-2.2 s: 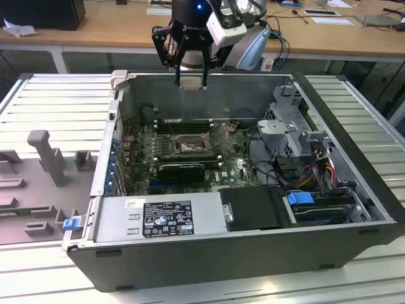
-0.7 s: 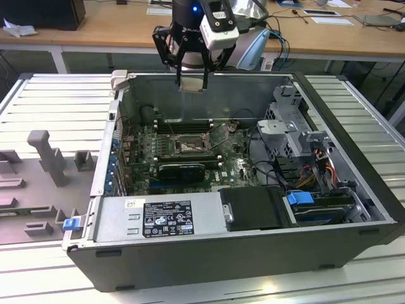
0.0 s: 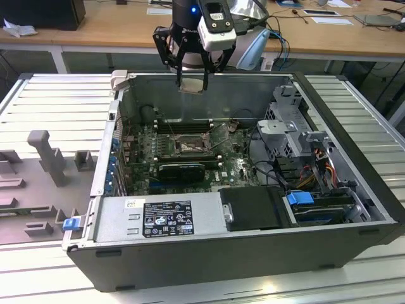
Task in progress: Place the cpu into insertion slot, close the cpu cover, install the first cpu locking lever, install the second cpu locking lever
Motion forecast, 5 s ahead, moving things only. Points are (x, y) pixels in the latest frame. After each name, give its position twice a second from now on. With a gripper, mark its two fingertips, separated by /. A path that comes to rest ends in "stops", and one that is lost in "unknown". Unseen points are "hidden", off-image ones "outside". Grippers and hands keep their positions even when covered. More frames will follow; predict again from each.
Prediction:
gripper: (203, 89)/(182, 85) (204, 89)/(182, 85) (204, 90)/(183, 85) (204, 90)/(183, 85) (205, 91)/(184, 85) (205, 92)/(185, 85) (205, 93)/(187, 85) (205, 94)/(188, 85) stops

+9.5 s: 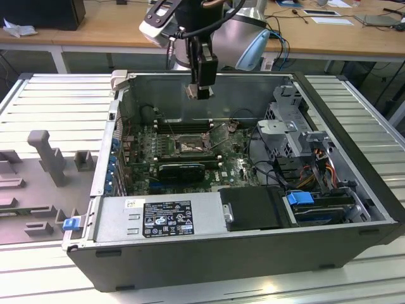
silver CPU chip: (199, 91) (199, 91) (200, 91) (200, 92) (200, 92) (200, 93) (200, 95) (200, 97) (200, 100) (200, 102) (199, 105)
gripper: (203, 99)/(198, 86) (202, 99)/(198, 86) (202, 100)/(199, 87) (202, 100)/(199, 87) (201, 100)/(200, 87) (201, 101)/(201, 88) (201, 102)/(199, 89) (201, 105)/(198, 92) (201, 107)/(198, 94) (201, 109)/(198, 96) (201, 112)/(198, 99)

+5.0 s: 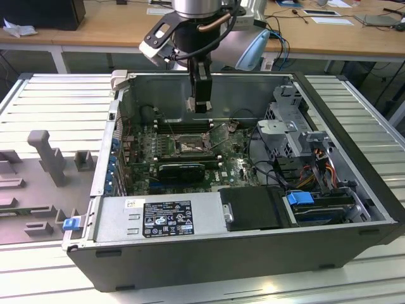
silver CPU chip: (199, 105) (199, 108) (199, 111) (198, 115) (198, 117) (197, 121) (197, 125) (197, 130) (196, 133) (195, 135) (193, 138)
gripper: (201, 112)/(198, 99) (200, 117)/(197, 104) (199, 121)/(197, 108) (199, 123)/(197, 110) (199, 126)/(196, 112) (199, 129)/(196, 116) (198, 133)/(196, 120) (198, 137)/(195, 124) (197, 141)/(195, 128) (196, 143)/(194, 130) (194, 145)/(192, 132)

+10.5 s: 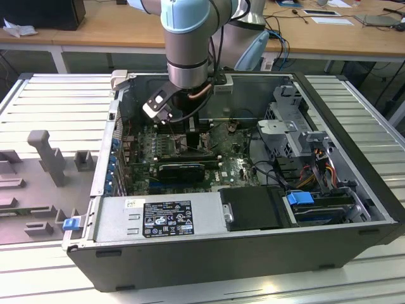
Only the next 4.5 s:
gripper: (192, 150)/(191, 136) (193, 148)/(191, 133) (193, 145)/(191, 133) (192, 139)/(192, 136) (192, 137)/(192, 137) (192, 136)/(192, 135) (193, 135)/(193, 135) (196, 135)/(196, 135) stops

